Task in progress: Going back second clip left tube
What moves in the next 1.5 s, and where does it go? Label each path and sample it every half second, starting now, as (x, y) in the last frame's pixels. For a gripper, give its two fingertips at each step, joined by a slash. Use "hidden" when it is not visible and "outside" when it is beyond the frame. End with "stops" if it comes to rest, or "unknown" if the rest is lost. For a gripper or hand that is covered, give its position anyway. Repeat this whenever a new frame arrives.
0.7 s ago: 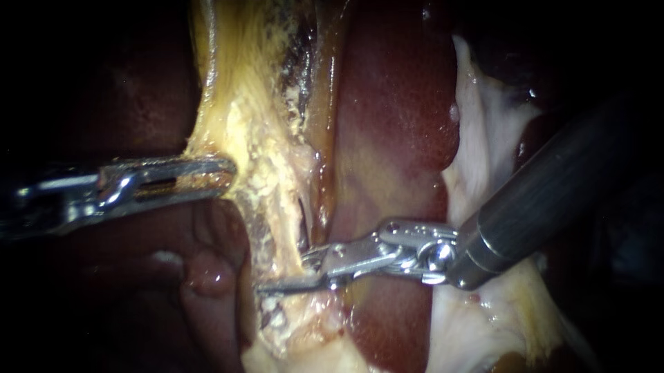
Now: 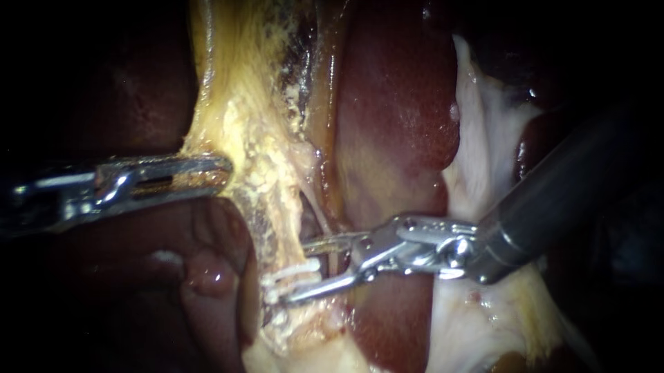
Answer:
yellowish gallbladder neck and duct: (266, 155) (266, 155) (281, 154) (294, 153)
left gripper: (230, 163)/(226, 188) (230, 163)/(226, 188) (254, 155)/(250, 177) (273, 149)/(270, 169)
right gripper: (276, 253)/(280, 301) (350, 210)/(360, 277) (372, 188)/(381, 258) (390, 171)/(398, 243)

